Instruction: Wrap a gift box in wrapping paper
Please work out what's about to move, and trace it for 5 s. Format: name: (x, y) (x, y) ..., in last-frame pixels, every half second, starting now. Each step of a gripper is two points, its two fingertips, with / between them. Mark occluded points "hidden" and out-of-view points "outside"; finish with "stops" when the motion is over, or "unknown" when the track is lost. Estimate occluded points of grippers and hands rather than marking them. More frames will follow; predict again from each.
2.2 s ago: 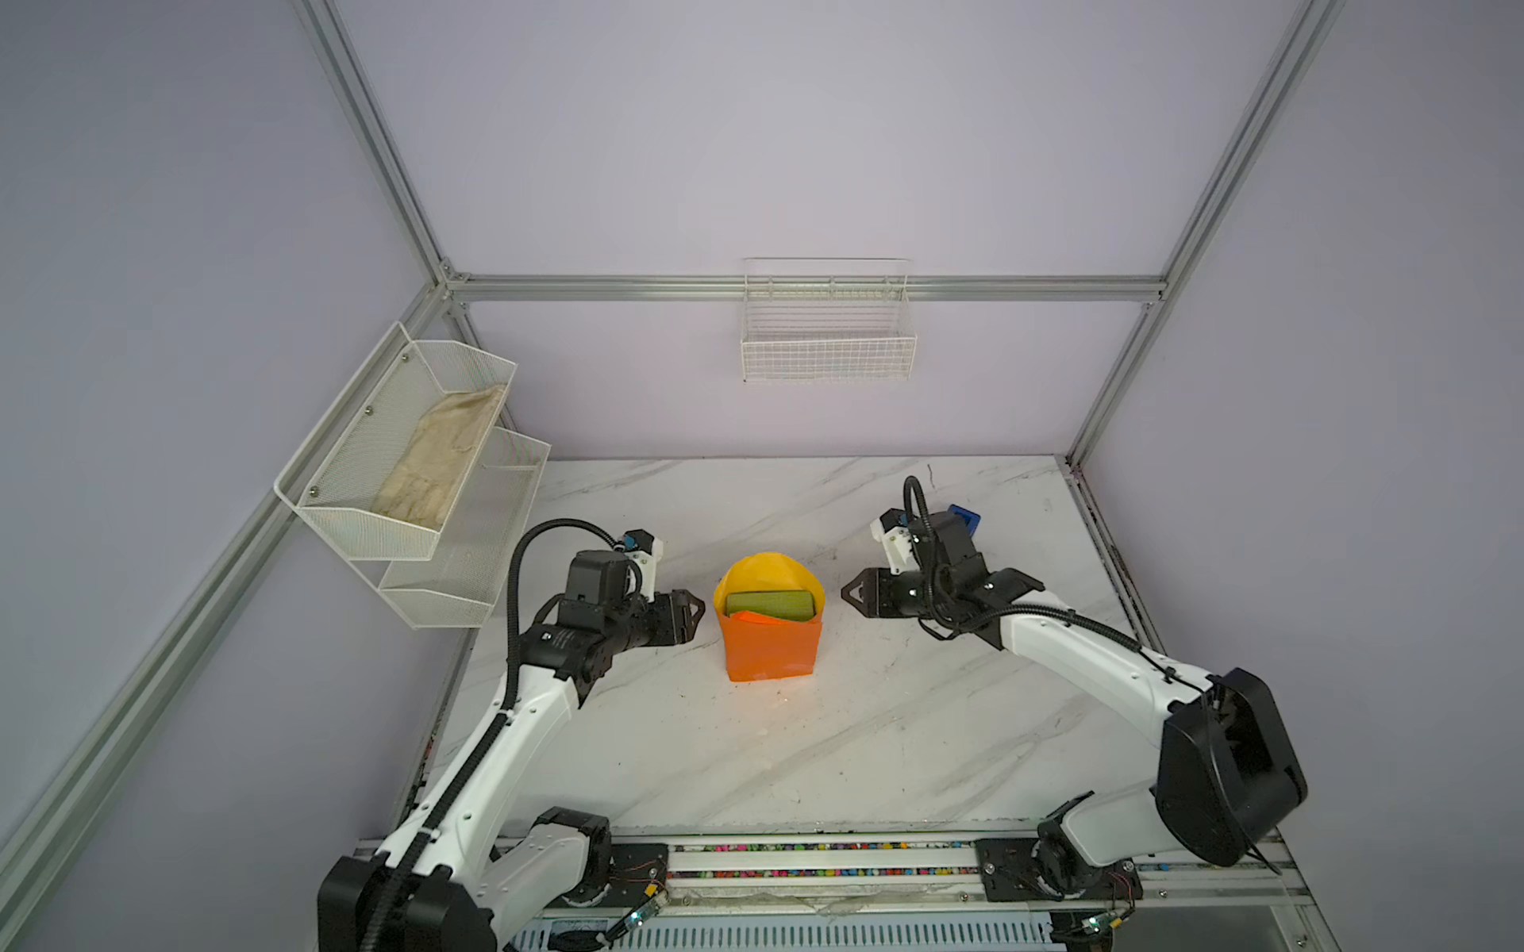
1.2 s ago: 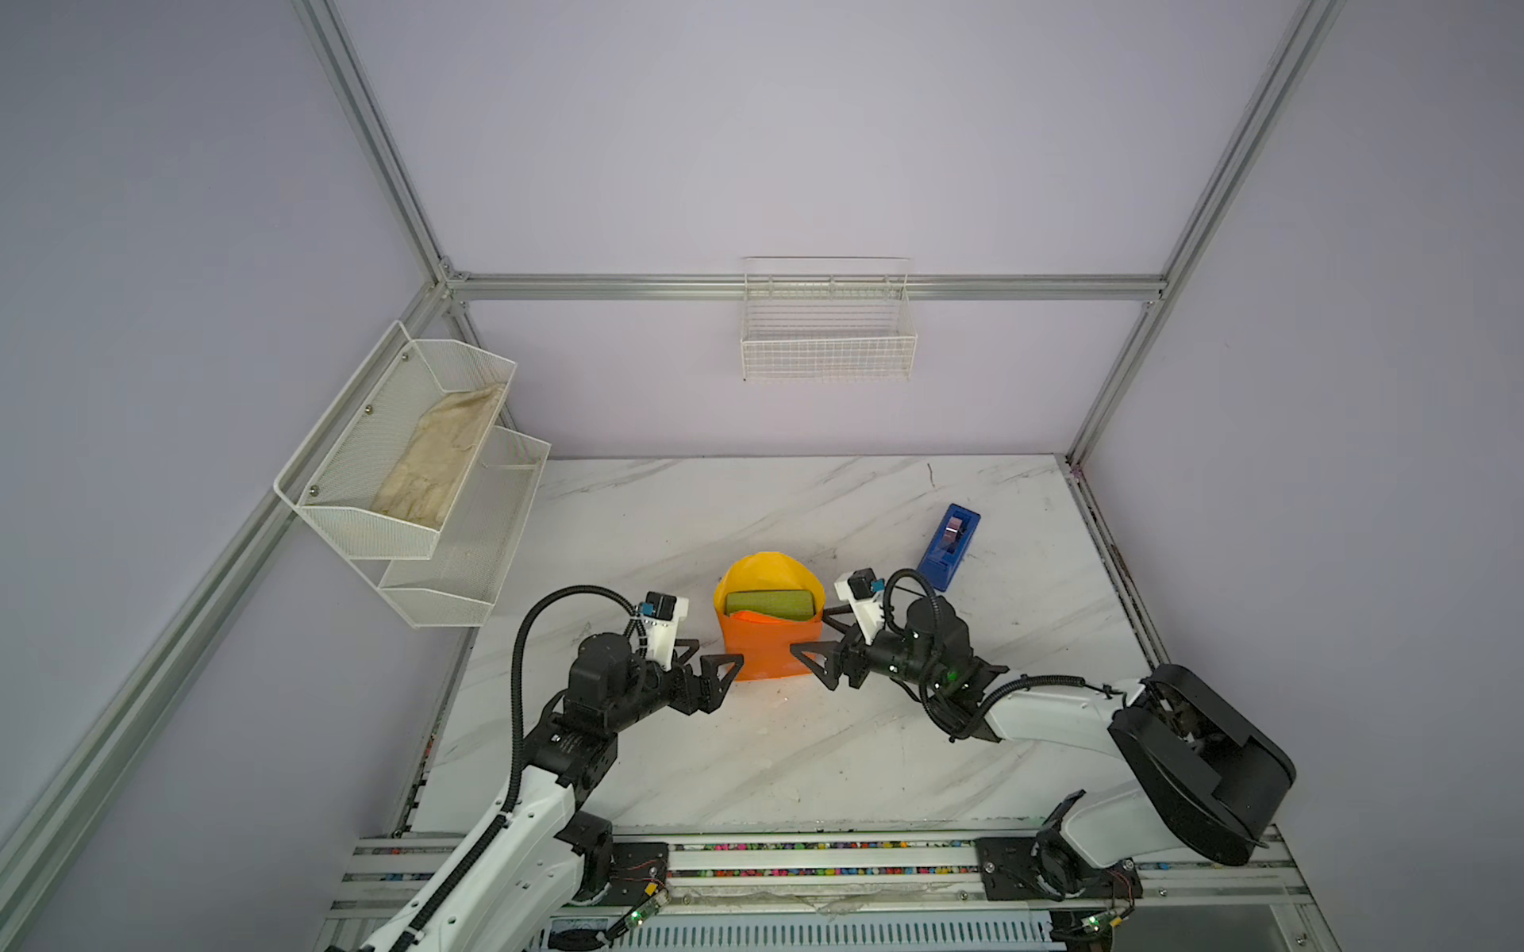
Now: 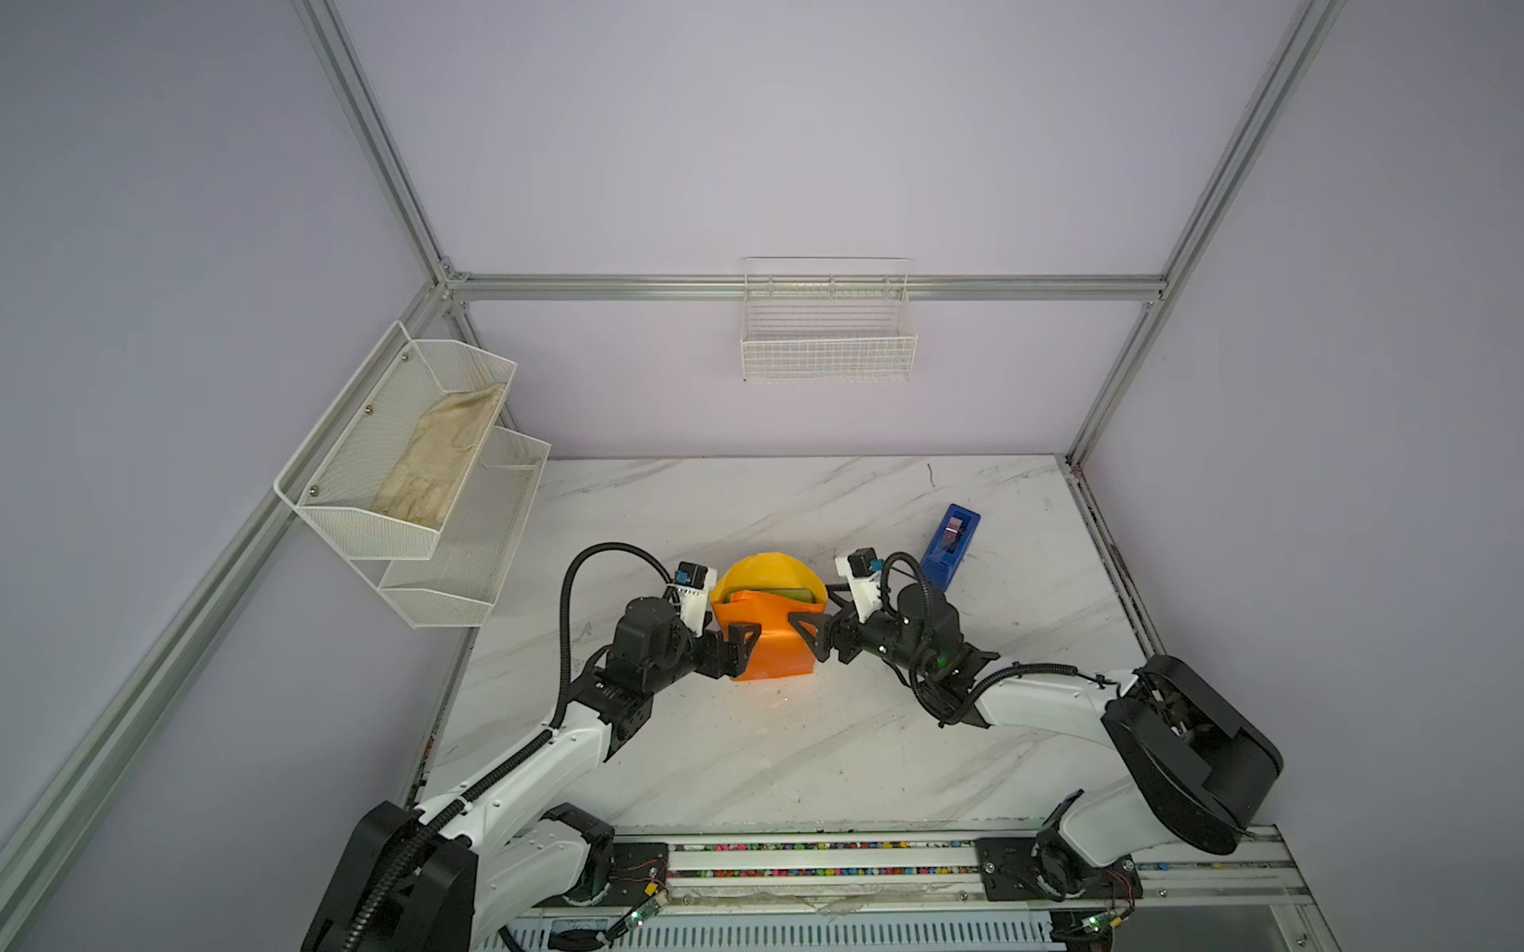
robot's left gripper: (713, 614)/(758, 627) (715, 605)/(756, 614) (710, 599)/(758, 613) (713, 586)/(762, 603) (730, 582)/(756, 591) (737, 579)/(750, 581) (738, 581)/(756, 583) (732, 586)/(763, 590) (738, 580)/(751, 581) stops
robot's right gripper: (789, 618)/(822, 592) (791, 623)/(824, 600) (794, 609)/(831, 594) (792, 604)/(830, 592) (797, 595)/(836, 584) (796, 595)/(835, 586) (797, 593)/(822, 589) (805, 581)/(814, 580) stops

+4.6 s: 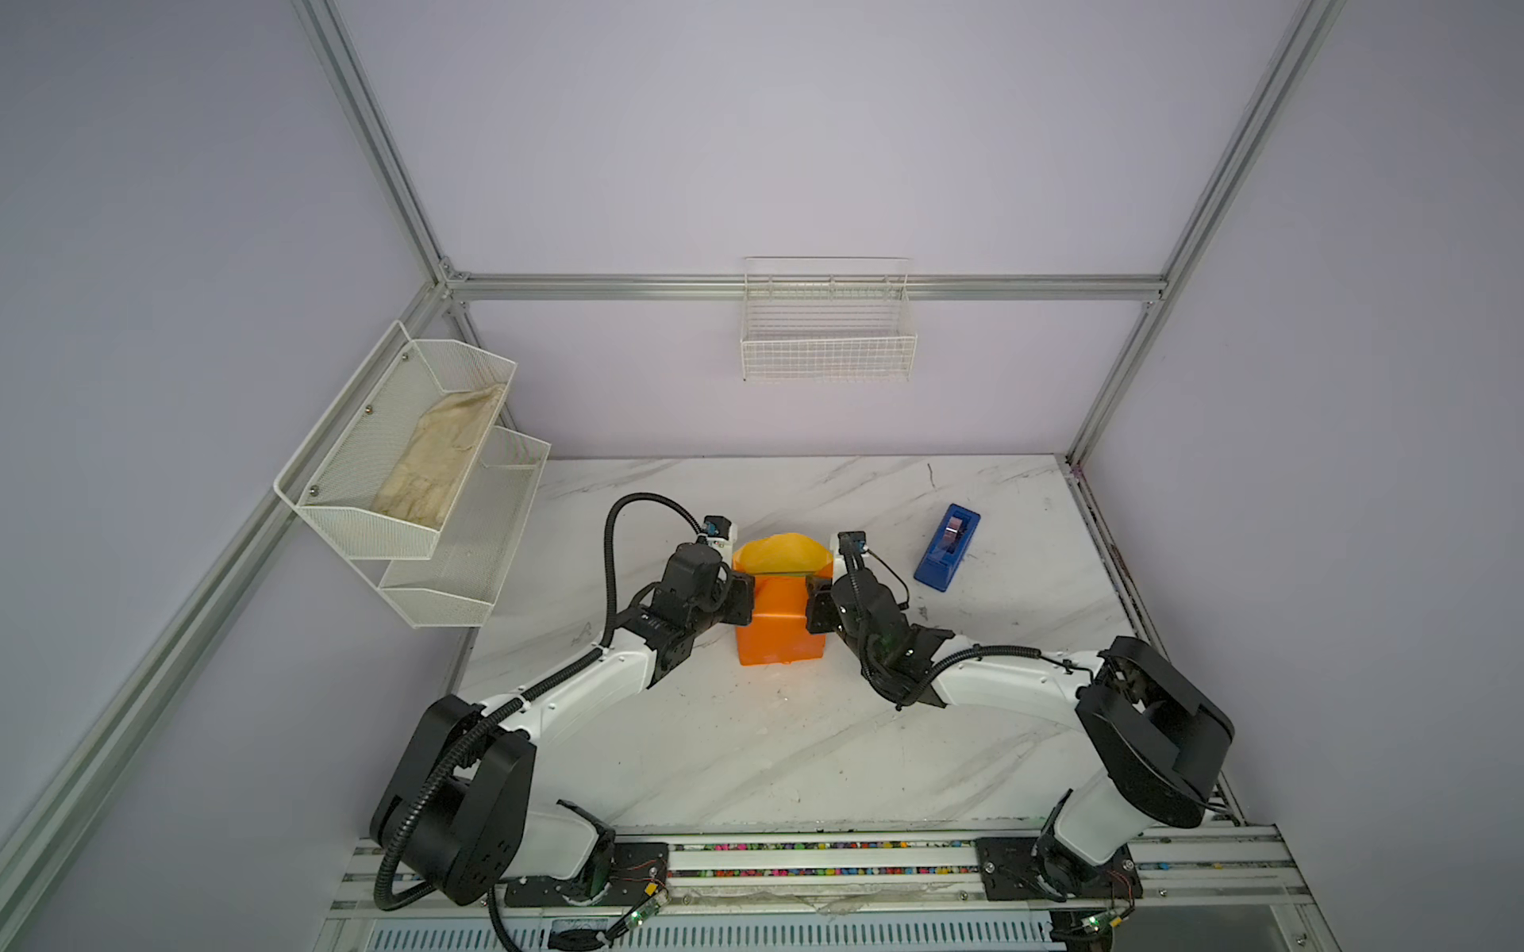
robot's right gripper: (806, 579)/(821, 578) (796, 574)/(835, 572) (803, 581)/(824, 581) (800, 576)/(814, 577) (800, 576)/(813, 577) (805, 574)/(811, 575) (811, 571)/(812, 571) (813, 567)/(814, 567) (817, 577)/(818, 577) (808, 547)/(829, 550) (778, 594)/(779, 594)

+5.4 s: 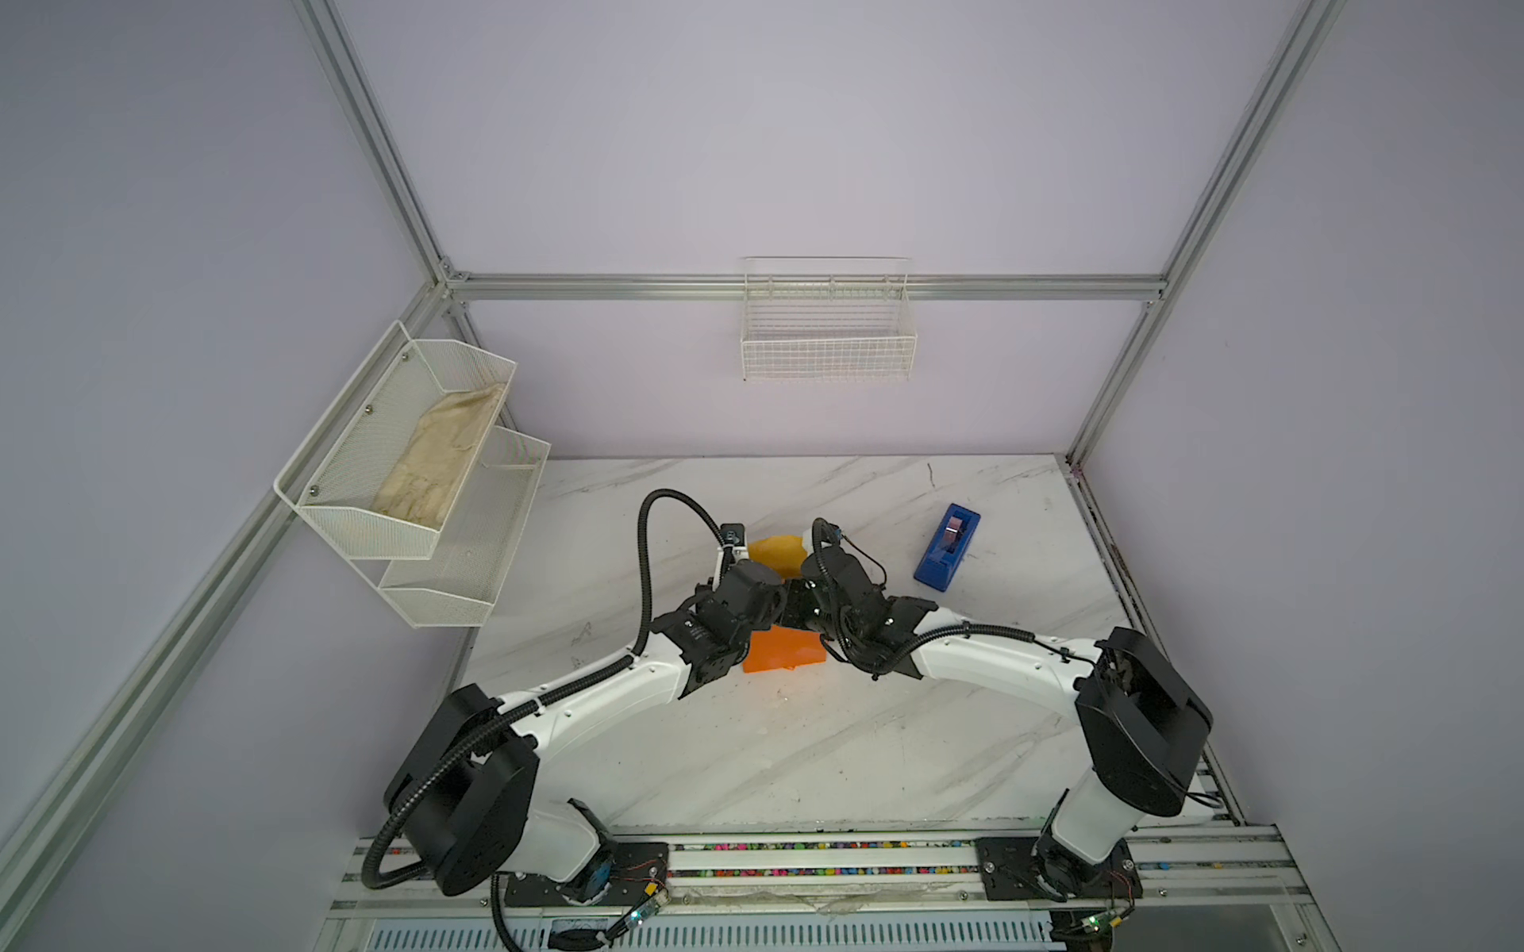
robot's left gripper: (732, 579)/(750, 580) (678, 564)/(714, 558) (691, 600)/(722, 592) (709, 588)/(738, 582) (720, 590)/(748, 585) (728, 597)/(757, 593) stops
robot's right gripper: (774, 593)/(775, 594) (774, 592)/(775, 593) (774, 592)/(775, 593) (774, 592)/(775, 592) (774, 592)/(775, 592) (783, 594)/(784, 594) (760, 571)/(761, 571) (767, 578)/(768, 578) (798, 565)/(799, 565) (863, 542)/(876, 546) (841, 578)/(855, 581)

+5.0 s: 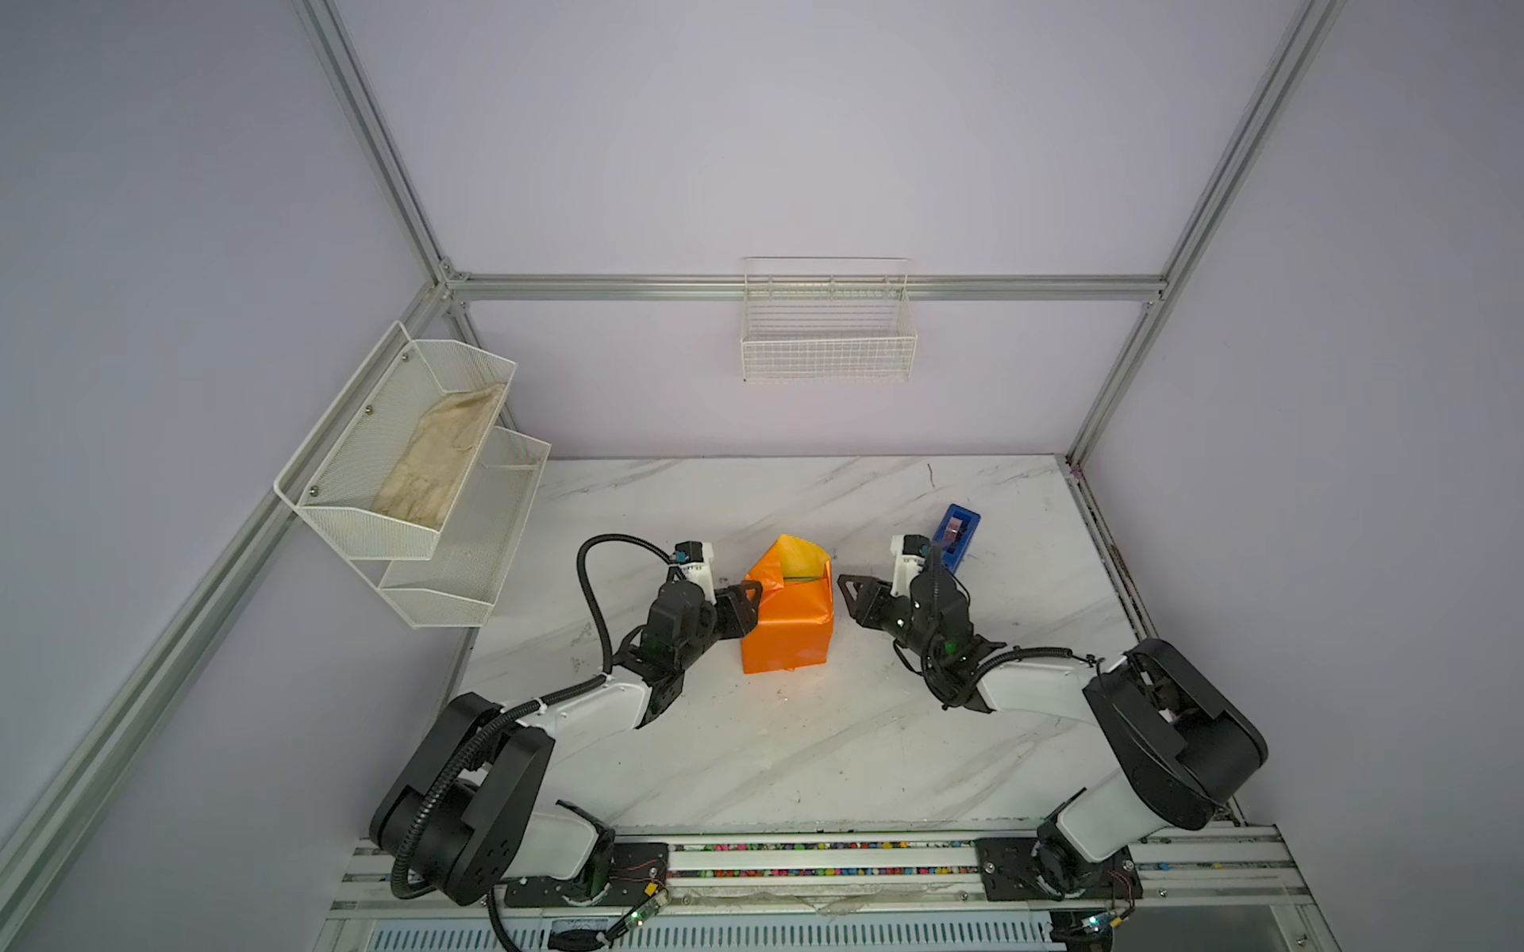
robot's right gripper: (841, 578)/(855, 581) (825, 582)/(838, 586) (823, 581)/(835, 583) (821, 580)/(832, 583) (819, 581)/(836, 584) (823, 529)/(851, 535) (829, 556)/(865, 564) (837, 576)/(862, 585) (826, 581)/(848, 588) stops

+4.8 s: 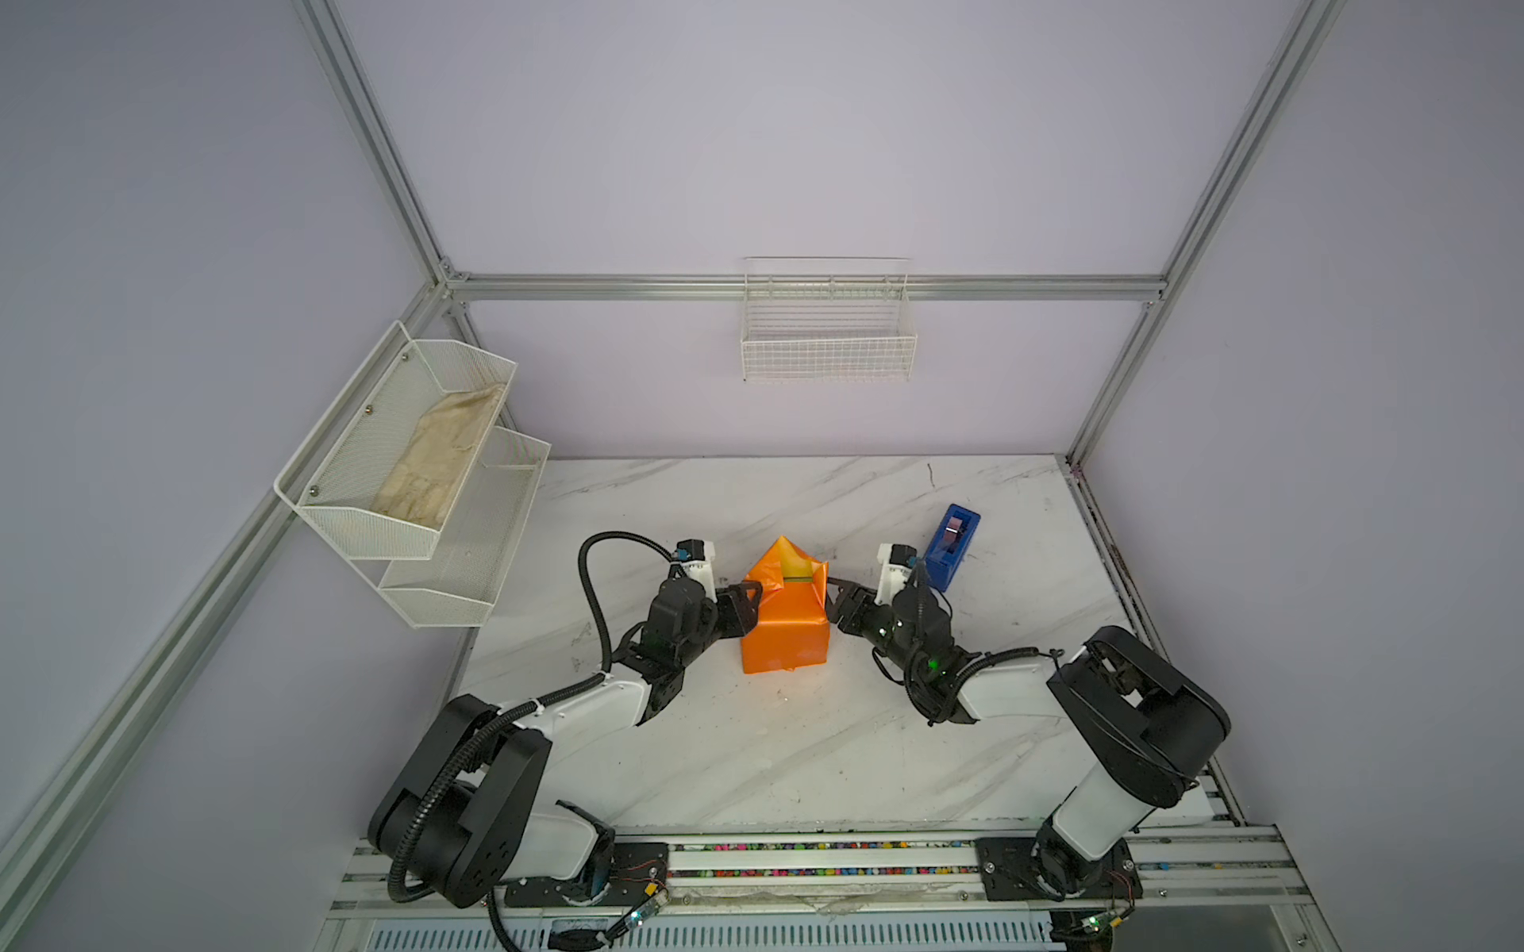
robot's right gripper: (818, 581)/(838, 587) (820, 582)/(846, 588) (808, 536)/(843, 543) (805, 552)/(837, 558) (832, 516)/(865, 524) (856, 561)/(884, 566) (828, 584)/(853, 586) (818, 584)/(843, 585) (805, 586)/(832, 586) (797, 591)/(827, 588) (786, 589)/(818, 587)

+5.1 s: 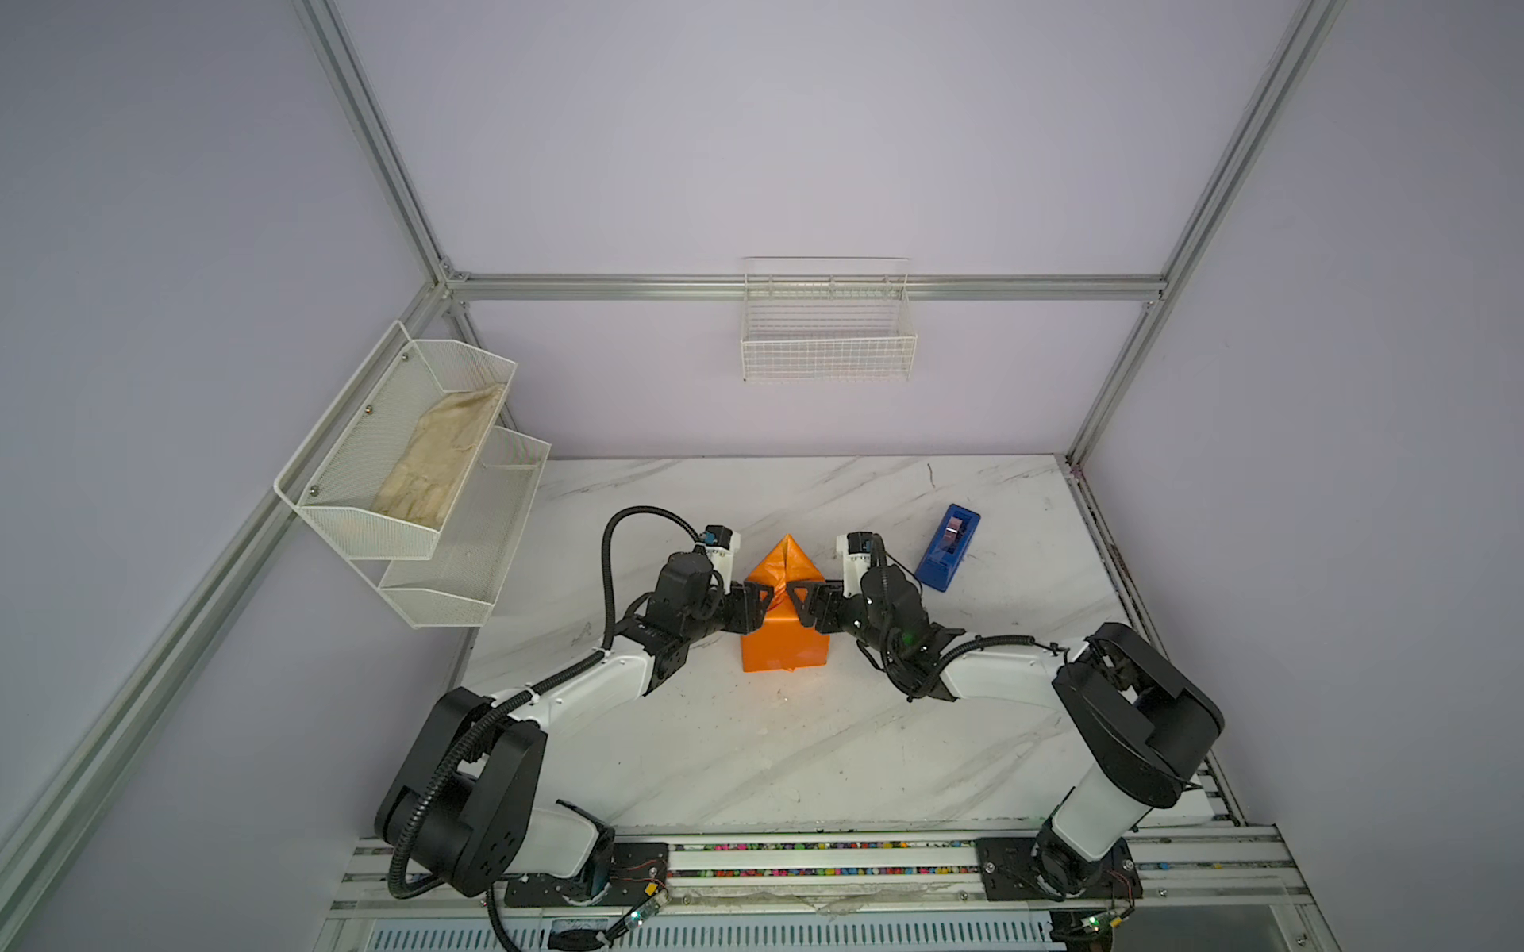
robot's left gripper: (746, 596)/(773, 600) (746, 597)/(774, 601) (749, 596)/(776, 601) (749, 596)/(776, 601) (748, 596)/(776, 601) (749, 596)/(776, 602) (753, 596)/(779, 602) (753, 597)/(780, 603) (754, 596)/(780, 603) (751, 606)/(781, 614) (733, 633)/(768, 628)
robot's right gripper: (786, 589)/(817, 588) (799, 592)/(827, 593) (818, 592)/(836, 587) (869, 543)/(884, 536) (827, 589)/(835, 578) (811, 588)/(818, 574) (794, 586)/(798, 570) (784, 584)/(786, 573) (783, 576)/(783, 573) (791, 579)/(791, 578) (821, 568)/(821, 568)

